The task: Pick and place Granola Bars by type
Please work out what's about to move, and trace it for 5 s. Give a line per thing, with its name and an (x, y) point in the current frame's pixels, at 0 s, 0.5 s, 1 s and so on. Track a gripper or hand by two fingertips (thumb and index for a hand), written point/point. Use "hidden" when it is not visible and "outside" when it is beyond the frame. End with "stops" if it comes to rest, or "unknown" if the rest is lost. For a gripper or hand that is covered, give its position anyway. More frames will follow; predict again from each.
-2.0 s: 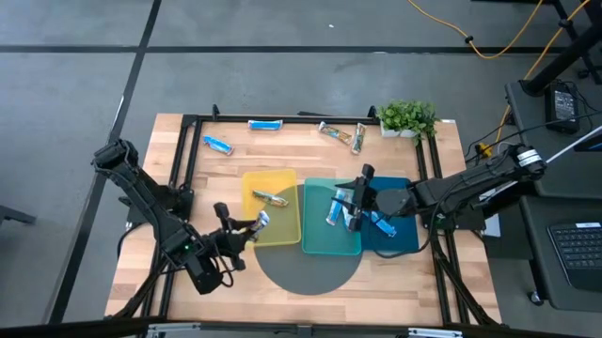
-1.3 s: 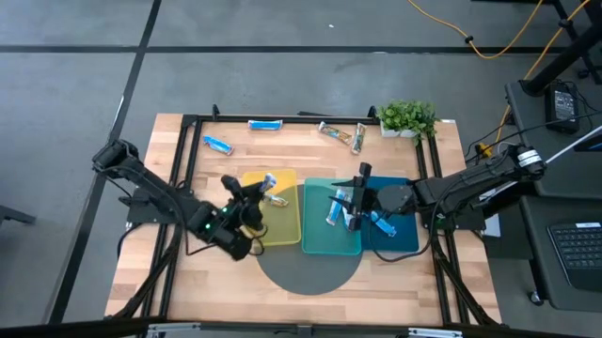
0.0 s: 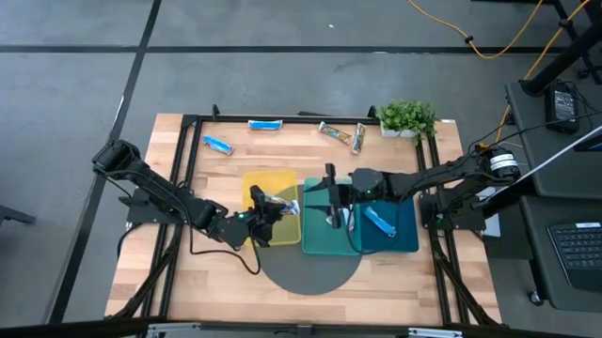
dark blue granola bar: (290, 207) (291, 211) (294, 213) (301, 213) (306, 211) (308, 205) (314, 197) (326, 188) (369, 176) (393, 184) (392, 195)
robot's left gripper: (287, 206)/(287, 210) (289, 210)/(289, 213) (291, 212)/(291, 216) (297, 208)/(297, 212) (303, 209)/(303, 212) (302, 206)/(302, 210) (285, 192)/(288, 201) (270, 184)/(276, 194) (270, 183)/(275, 192) (270, 180)/(276, 190) (274, 179)/(279, 188)
robot's right gripper: (305, 206)/(304, 192) (301, 213)/(298, 192) (301, 221)/(296, 200) (302, 222)/(296, 201) (301, 219)/(297, 205) (300, 215)/(298, 209) (299, 209)/(298, 203) (321, 189)/(322, 184) (364, 172)/(365, 168) (390, 178)/(393, 176) (387, 197)/(390, 194)

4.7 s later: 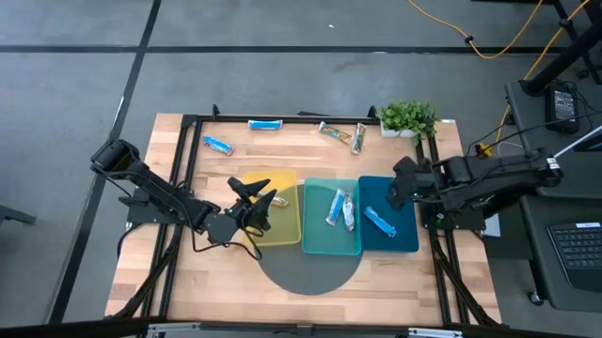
dark blue granola bar: (396, 192) (390, 196) (383, 200) (380, 203) stops
hand on the left: outside outside outside outside outside outside outside (160, 330)/(151, 320) (167, 328)/(157, 317) (175, 325)/(165, 315) outside
robot's left gripper: (271, 180)/(276, 189) (276, 178)/(281, 188) (277, 179)/(281, 188) (277, 179)/(281, 188) (273, 169)/(277, 176) (253, 124)/(258, 130) (221, 95)/(224, 100) (219, 113)/(221, 121) (213, 126)/(213, 140) (216, 137)/(216, 150) (218, 140)/(219, 152)
robot's right gripper: (392, 186)/(394, 184) (387, 199)/(390, 197) (382, 200)/(387, 196) (378, 198)/(389, 188) (354, 172)/(363, 157) (335, 177)/(342, 159) (332, 171)/(339, 154) stops

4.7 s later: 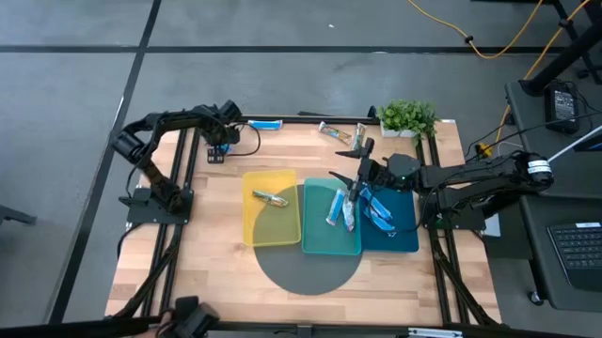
light blue granola bar: (217, 145) (223, 146) (228, 147) (240, 142) (261, 141) (272, 163) (279, 177) (284, 184) (298, 193) (311, 202) (315, 203)
robot's left gripper: (217, 140)/(217, 152) (219, 142)/(220, 151) (226, 147)/(226, 151) (241, 139)/(241, 142) (272, 141)/(271, 145) (275, 164)/(274, 168) (286, 183)/(283, 187) (288, 184)/(286, 189) (308, 191)/(306, 195) (316, 203)/(313, 207) (316, 198)/(314, 201)

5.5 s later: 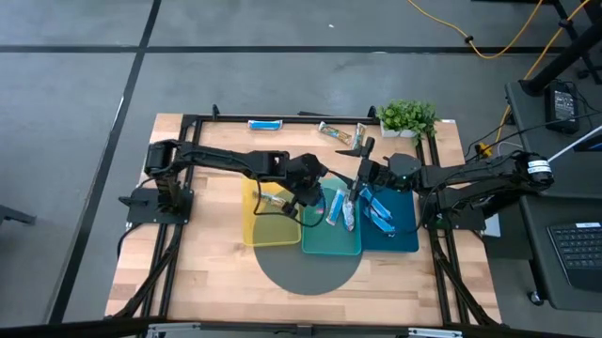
robot's left gripper: (322, 200)/(320, 203) (322, 205)/(320, 208) (319, 207)/(316, 209) (318, 210)/(315, 212) (318, 207)/(314, 210) (322, 203)/(316, 207) (315, 202)/(310, 206) (305, 188)/(300, 194) (283, 143)/(281, 150) (267, 130)/(266, 138) (270, 121)/(270, 128)
robot's right gripper: (329, 170)/(335, 152) (330, 169)/(336, 151) (330, 169)/(336, 150) (330, 168)/(336, 150) (330, 169)/(336, 150) (330, 169)/(336, 150) (330, 169)/(336, 151) (330, 169)/(336, 151) (330, 177)/(333, 158) (367, 189)/(367, 168) (372, 190)/(372, 170)

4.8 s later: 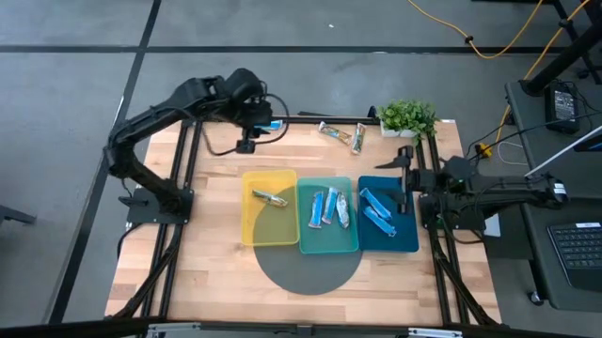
light blue granola bar: (265, 124) (265, 124) (265, 124) (265, 124) (265, 124) (265, 124) (265, 124) (266, 125) (267, 128) (272, 139) (279, 157)
hand on the left: outside (207, 311)/(198, 297) (213, 304)/(203, 290) (219, 301)/(210, 286) (223, 302)/(215, 288) (226, 303)/(219, 289) (228, 303)/(221, 289) (231, 304)/(223, 290) (233, 310)/(226, 296) (235, 316)/(229, 303) outside
robot's left gripper: (270, 126)/(269, 133) (266, 112)/(266, 118) (258, 109)/(258, 116) (259, 113)/(259, 124) (263, 117)/(263, 128) (264, 123)/(263, 134) (266, 122)/(266, 130) (268, 126)/(268, 130) (269, 128)/(269, 129) (278, 137)/(278, 138) (290, 155)/(290, 155)

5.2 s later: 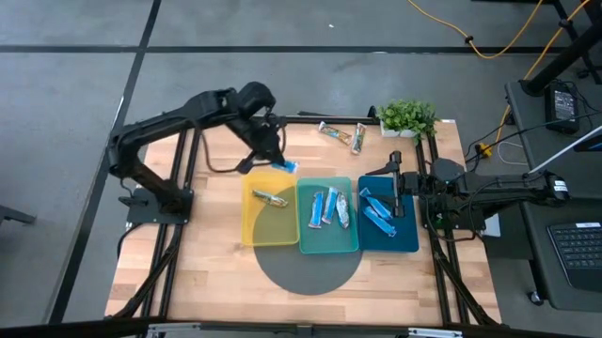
light blue granola bar: (281, 164) (272, 192) (289, 187) (307, 182) (317, 194) (317, 207) (317, 218) (318, 223) (318, 227) (317, 232) (316, 232)
robot's left gripper: (286, 166)/(286, 166) (273, 190)/(273, 191) (289, 187)/(288, 187) (307, 177)/(307, 177) (317, 199)/(317, 199) (313, 210)/(313, 210) (310, 217)/(310, 217) (317, 219)/(317, 219) (316, 223)/(316, 223) (316, 229)/(316, 229) (314, 230)/(313, 230)

